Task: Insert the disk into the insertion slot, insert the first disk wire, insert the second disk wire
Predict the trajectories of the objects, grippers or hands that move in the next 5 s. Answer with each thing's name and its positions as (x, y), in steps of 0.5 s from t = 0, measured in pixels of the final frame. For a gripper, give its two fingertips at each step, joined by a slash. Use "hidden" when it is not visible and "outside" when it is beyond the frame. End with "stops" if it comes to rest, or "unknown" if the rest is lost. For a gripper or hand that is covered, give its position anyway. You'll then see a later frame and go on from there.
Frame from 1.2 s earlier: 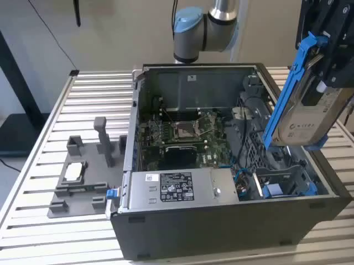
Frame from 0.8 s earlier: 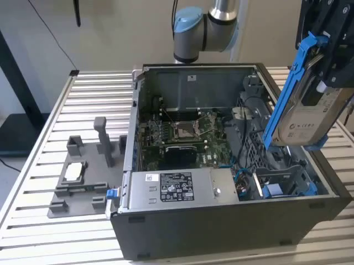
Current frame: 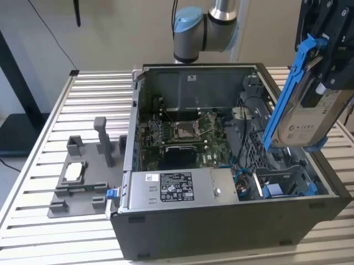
hard disk in blue caddy: (312, 100) (311, 103) (310, 105) (309, 108) (307, 111) (306, 113) (306, 114) (306, 115) (305, 117) (305, 119) (304, 122)
black Robotiq gripper: (308, 106)/(303, 97) (306, 109)/(302, 100) (305, 112)/(301, 102) (304, 115)/(300, 105) (303, 118)/(299, 108) (302, 120)/(298, 110) (301, 121)/(297, 112) (301, 121)/(297, 112) (301, 124)/(296, 114) (300, 126)/(296, 117) (300, 129)/(296, 120)

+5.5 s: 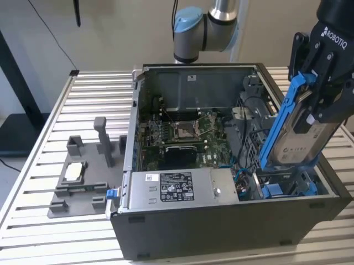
hard disk in blue caddy: (304, 125) (304, 129) (303, 131) (302, 133) (302, 133) (301, 136) (300, 138) (299, 140) (298, 143) (296, 144) (295, 146)
black Robotiq gripper: (300, 132)/(295, 123) (300, 136)/(296, 127) (300, 139)/(295, 129) (299, 141)/(295, 131) (299, 141)/(294, 132) (298, 143)/(294, 134) (297, 145)/(293, 136) (296, 148)/(292, 138) (295, 150)/(291, 140) (294, 151)/(290, 142) (293, 153)/(289, 143)

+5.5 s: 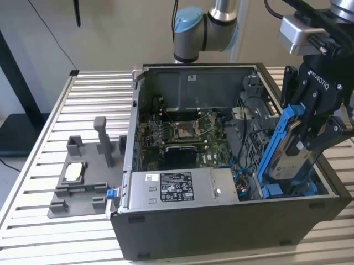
hard disk in blue caddy: (294, 149) (291, 154) (290, 157) (289, 159) (288, 161) stops
black Robotiq gripper: (291, 155)/(288, 146) (289, 160)/(285, 151) (287, 163)/(283, 154) (287, 165)/(283, 154) (288, 166)/(282, 152) (289, 168)/(280, 149) (289, 168)/(280, 148) (288, 167)/(281, 150) (287, 166)/(281, 152) stops

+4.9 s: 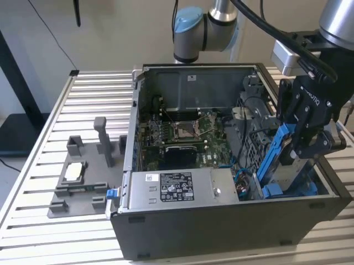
hard disk in blue caddy: (287, 162) (281, 173) (275, 191) stops
black Robotiq gripper: (285, 165)/(282, 155) (288, 166)/(280, 149) (289, 164)/(279, 146) (290, 157)/(282, 139) (287, 149)/(279, 131) (284, 143)/(277, 127) (282, 140)/(275, 124) (280, 139)/(273, 123) (278, 139)/(272, 123) (277, 138)/(271, 124) (276, 137)/(271, 126)

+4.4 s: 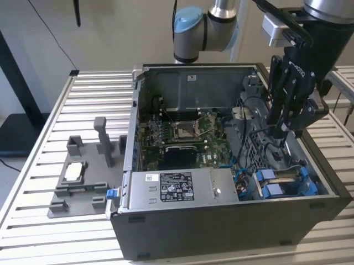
black disk wire: (262, 131) (262, 131) (262, 131) (262, 131) (262, 131) (262, 132) (263, 133) (263, 134) (264, 135) (266, 136) (267, 136)
black Robotiq gripper: (277, 138)/(270, 123) (276, 138)/(271, 125) (275, 137)/(271, 127) (274, 137)/(271, 129) (273, 136)/(271, 131) (273, 137)/(272, 133) (274, 139)/(272, 135) (275, 141)/(273, 137) (275, 144)/(274, 140) (279, 148)/(278, 144) (283, 151)/(282, 147)

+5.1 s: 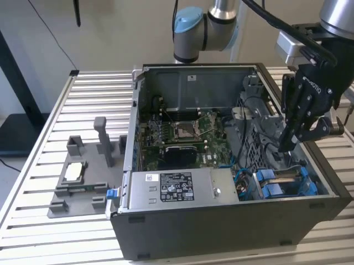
black disk wire: (268, 136) (269, 137) (270, 137) (271, 138) (272, 138) (274, 138) (274, 139) stops
black Robotiq gripper: (284, 151)/(283, 147) (286, 153)/(284, 149) (288, 155)/(286, 151) (290, 157)/(288, 153) (292, 159)/(289, 155) (292, 162)/(290, 158) (292, 164)/(290, 160) (291, 165)/(289, 161) (291, 165)/(289, 162) (292, 167)/(289, 163) (292, 168)/(290, 165)

